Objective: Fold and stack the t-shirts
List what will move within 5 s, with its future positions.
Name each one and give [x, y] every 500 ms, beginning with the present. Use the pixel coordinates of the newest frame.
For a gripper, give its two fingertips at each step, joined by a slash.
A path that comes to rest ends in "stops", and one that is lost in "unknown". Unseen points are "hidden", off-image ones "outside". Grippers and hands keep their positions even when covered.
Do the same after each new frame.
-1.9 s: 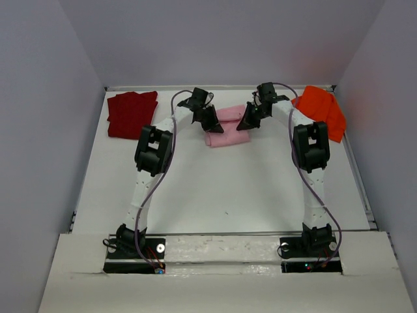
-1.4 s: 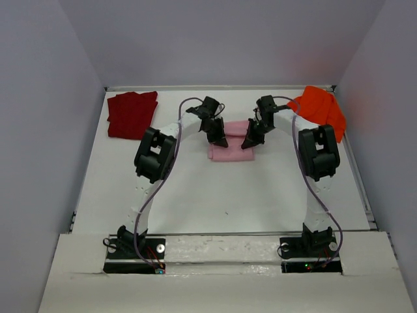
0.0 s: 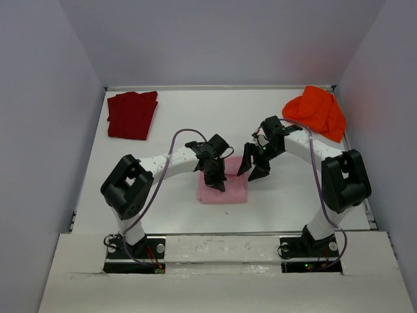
folded pink t-shirt: [223, 180] [223, 181] [221, 181] [221, 172] [220, 171] stops
left gripper: [225, 190]/[223, 192] [227, 197]/[224, 198] [226, 197]/[224, 198] [225, 197]/[222, 198] [222, 195]/[220, 196] [218, 192]/[216, 193] [223, 189]/[213, 191] [224, 189]/[214, 191] [224, 189]/[215, 191] [226, 187]/[214, 190] [223, 179]/[209, 183]
right gripper: [237, 175]/[248, 181] [230, 164]/[240, 170] [227, 171]/[229, 172] [223, 156]/[225, 157] [223, 155]/[225, 157] [223, 155]/[226, 157] [221, 151]/[225, 154] [219, 145]/[224, 147] [227, 145]/[230, 147] [237, 160]/[239, 162] [230, 170]/[232, 172]

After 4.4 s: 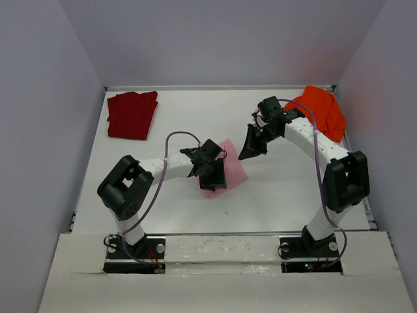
left gripper: [226, 188]/[214, 191] [223, 181]/[210, 184] [220, 173]/[206, 177] [218, 165]/[206, 170] [217, 156]/[208, 164] [215, 147]/[208, 157] [212, 136]/[204, 146] [215, 135]/[210, 145] [220, 135]/[217, 146] [232, 137]/[229, 148] [237, 139]/[232, 151]
right gripper: [238, 158]/[240, 160] [232, 168]/[234, 170] [225, 178]/[227, 179] [223, 182]/[225, 183] stops

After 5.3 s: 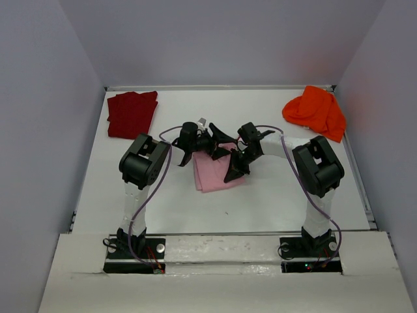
folded pink t-shirt: [218, 166] [219, 162] [219, 162] [220, 162] [220, 163] [220, 162] [220, 162] [221, 161] [224, 157] [228, 153] [228, 153]
left gripper: [237, 140]/[231, 152] [238, 130]/[233, 143] [228, 113]/[222, 126] [224, 145]/[221, 152] [220, 172]/[220, 174] [221, 174]/[220, 176] [221, 177]/[220, 179] [221, 178]/[220, 180] [221, 178]/[220, 180] [220, 179]/[220, 181] [227, 159]/[222, 163]
right gripper: [223, 181]/[225, 183] [225, 183]/[227, 184] [225, 181]/[227, 182] [223, 163]/[225, 165] [220, 148]/[223, 150] [215, 143]/[221, 149] [209, 138]/[219, 148] [210, 139]/[223, 148] [217, 141]/[233, 145] [220, 134]/[238, 136] [219, 133]/[236, 138]

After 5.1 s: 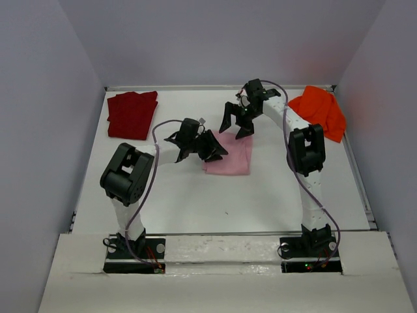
left gripper: [229, 153]/[223, 158] [228, 166]/[227, 168] [227, 166]/[227, 168] [227, 167]/[226, 169] [227, 167]/[226, 169] [227, 167]/[226, 169] [227, 168]/[226, 169] [217, 167]/[210, 170] [203, 166]/[187, 170] [195, 167]/[175, 172] [197, 166]/[179, 172]
right gripper: [219, 132]/[235, 139] [220, 126]/[235, 134] [225, 138]/[227, 140] [229, 140]/[232, 144] [231, 138]/[241, 146] [240, 130]/[246, 136] [250, 122]/[252, 125] [255, 135]/[260, 137] [261, 156]/[273, 160] [264, 165]/[282, 169] [266, 165]/[284, 168]

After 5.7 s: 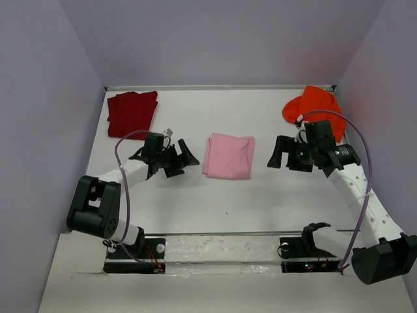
folded pink t-shirt: [229, 156] [229, 156] [233, 157] [237, 156] [223, 141] [196, 122] [176, 116] [158, 114] stops
folded dark red t-shirt: [131, 115] [131, 115] [131, 115] [131, 115] [131, 115] [131, 115] [126, 115] [118, 113] stops
left gripper: [199, 164]/[184, 173] [208, 155]/[196, 164] [215, 159]/[209, 164] [221, 163]/[220, 164] [207, 145]/[206, 146] [181, 126]/[180, 127] [164, 117]/[158, 121] [152, 111]/[139, 119] [157, 109]/[140, 119] [180, 136]/[162, 141] [170, 143]/[152, 148]
right gripper: [267, 166]/[287, 167] [267, 166]/[287, 167] [267, 166]/[287, 167] [267, 166]/[287, 167] [267, 167]/[287, 168] [267, 169]/[287, 172] [266, 170]/[287, 173] [265, 171]/[285, 174] [264, 171]/[284, 175] [259, 164]/[279, 165] [256, 153]/[276, 151]

